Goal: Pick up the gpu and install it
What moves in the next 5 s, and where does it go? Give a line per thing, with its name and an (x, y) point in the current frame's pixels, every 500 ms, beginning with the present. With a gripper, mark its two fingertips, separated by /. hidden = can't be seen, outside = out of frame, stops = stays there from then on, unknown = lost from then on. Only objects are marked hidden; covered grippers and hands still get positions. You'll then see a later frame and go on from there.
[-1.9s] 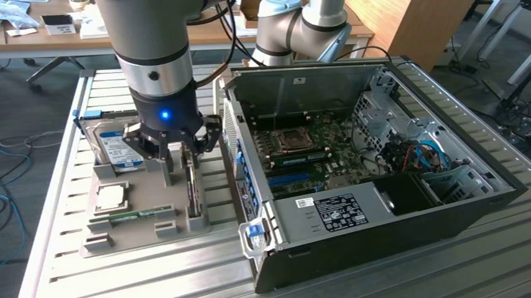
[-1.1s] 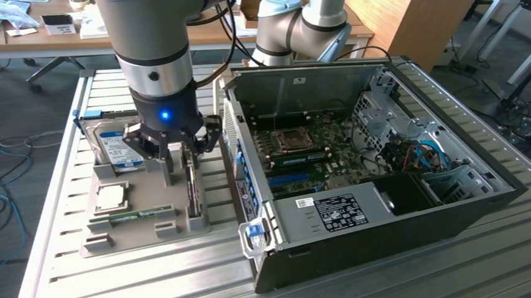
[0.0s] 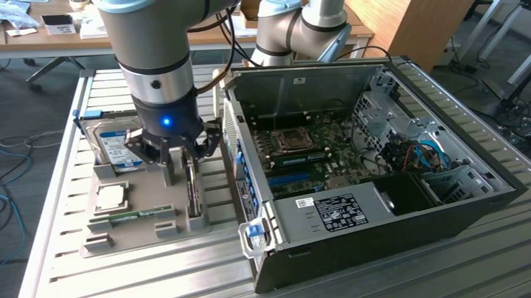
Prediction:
gripper: (197, 171)/(174, 174) (197, 172)/(174, 174) (198, 173)/(176, 176) (200, 175)/(177, 178) (200, 176)/(178, 179) (201, 177)/(179, 180) (201, 179)/(179, 182) (201, 181)/(180, 184) stops

